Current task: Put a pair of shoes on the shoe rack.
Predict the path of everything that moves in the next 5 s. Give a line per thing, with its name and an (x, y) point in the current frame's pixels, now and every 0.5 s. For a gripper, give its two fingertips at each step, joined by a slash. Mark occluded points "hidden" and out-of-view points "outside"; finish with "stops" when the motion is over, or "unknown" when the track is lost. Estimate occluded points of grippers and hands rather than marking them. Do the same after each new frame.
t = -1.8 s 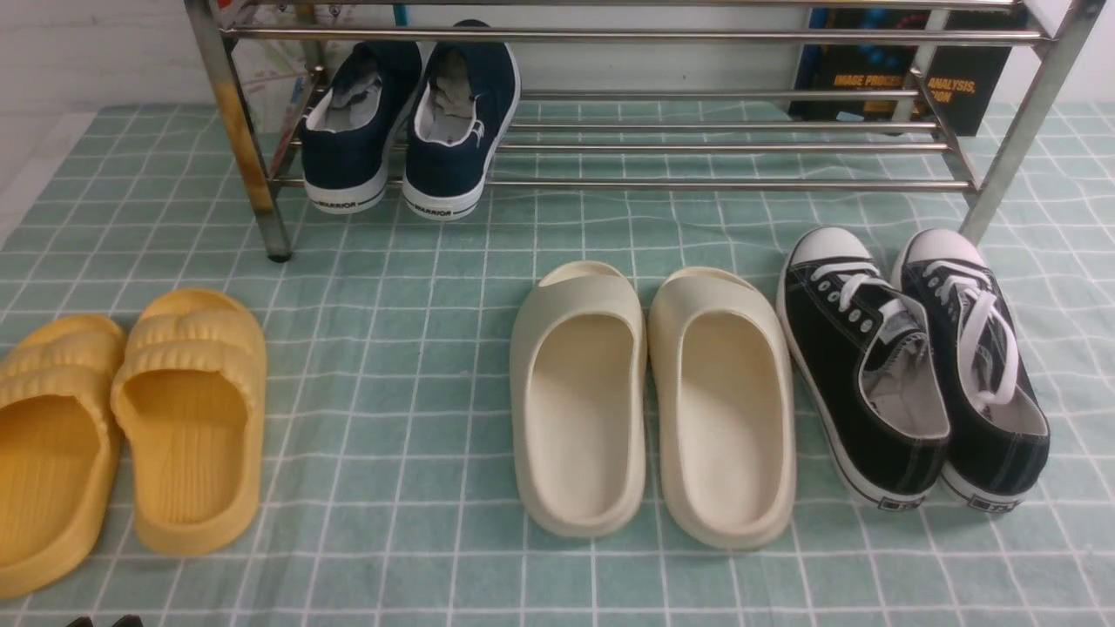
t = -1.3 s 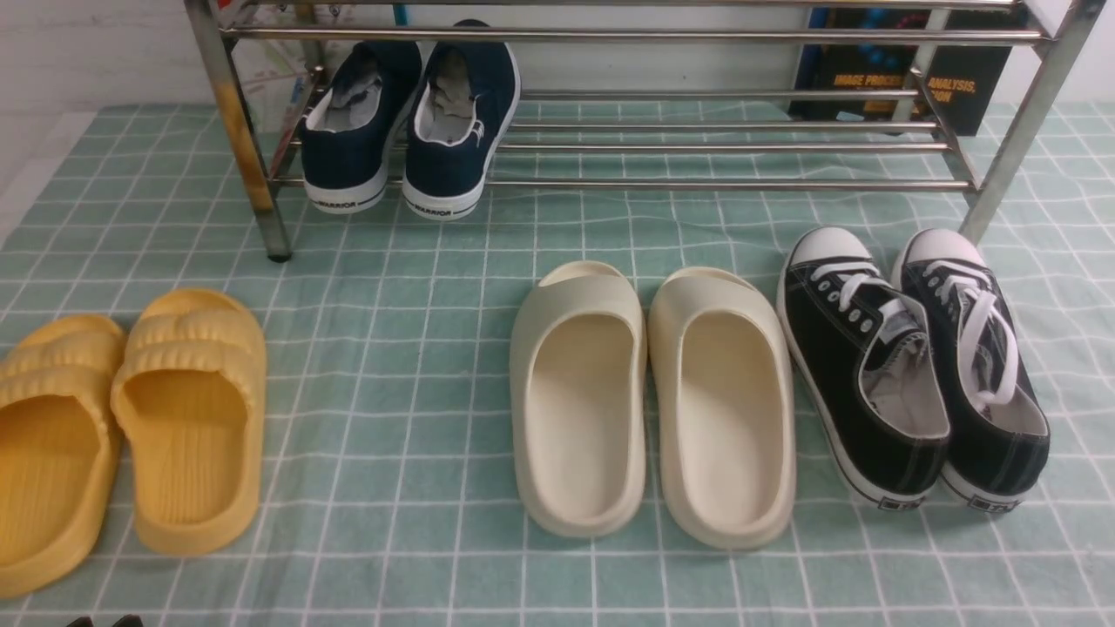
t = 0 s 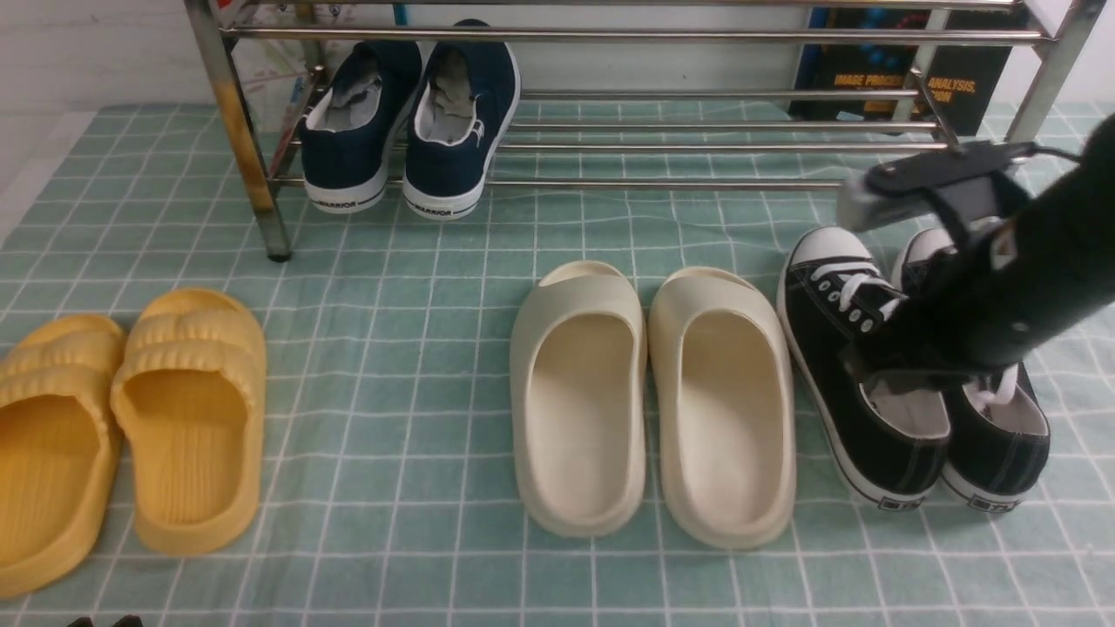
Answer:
black canvas sneaker: (862, 366) (867, 360) (873, 354) (900, 325) (858, 239) (809, 167) (812, 149) (800, 134) stops
robot's right gripper: (893, 376)/(906, 372) (829, 429)/(895, 404) (841, 414)/(843, 413) (878, 350)/(880, 350) (820, 247)/(822, 246) (785, 196)/(787, 196) (772, 178)/(774, 178) (771, 159)/(774, 158) (755, 136)/(817, 125) (829, 132)/(899, 114) (944, 353)/(1020, 341)

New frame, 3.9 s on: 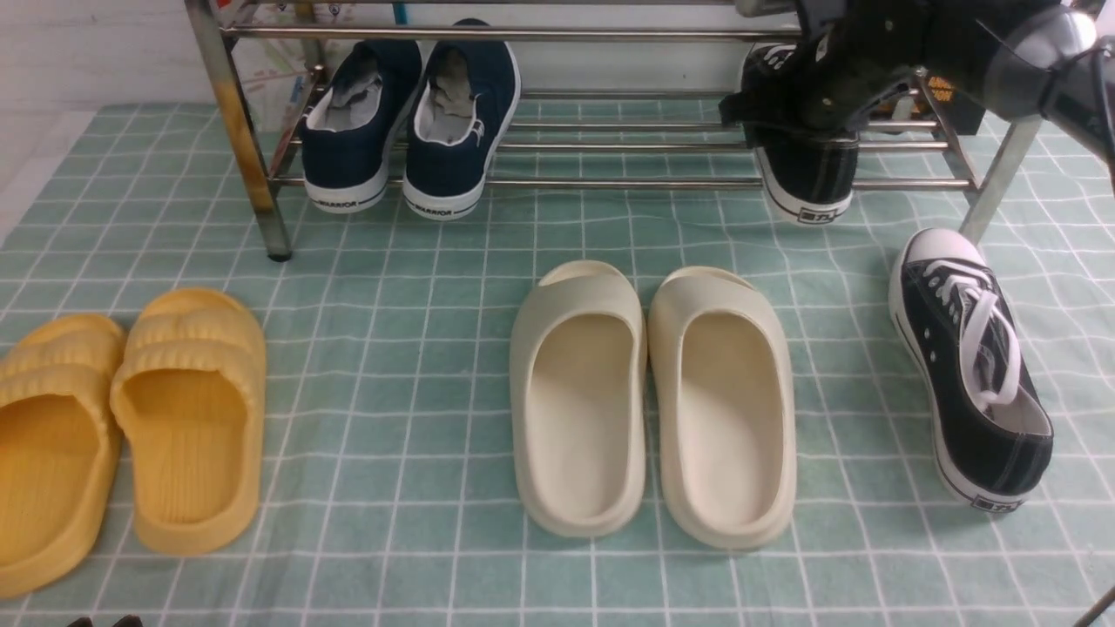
black canvas sneaker: (972, 367) (972, 367) (972, 367) (978, 360) (995, 254) (936, 186) (914, 155) (911, 143) stops
robot's right gripper: (751, 137)/(800, 129) (803, 130)/(871, 115) (952, 332)/(1033, 316) (938, 400)/(970, 394) (969, 284)/(971, 284) (905, 199)/(907, 199) (884, 166)/(886, 165) (857, 147)/(897, 130) (867, 161)/(915, 147) (971, 258)/(971, 258) (933, 212)/(933, 212)

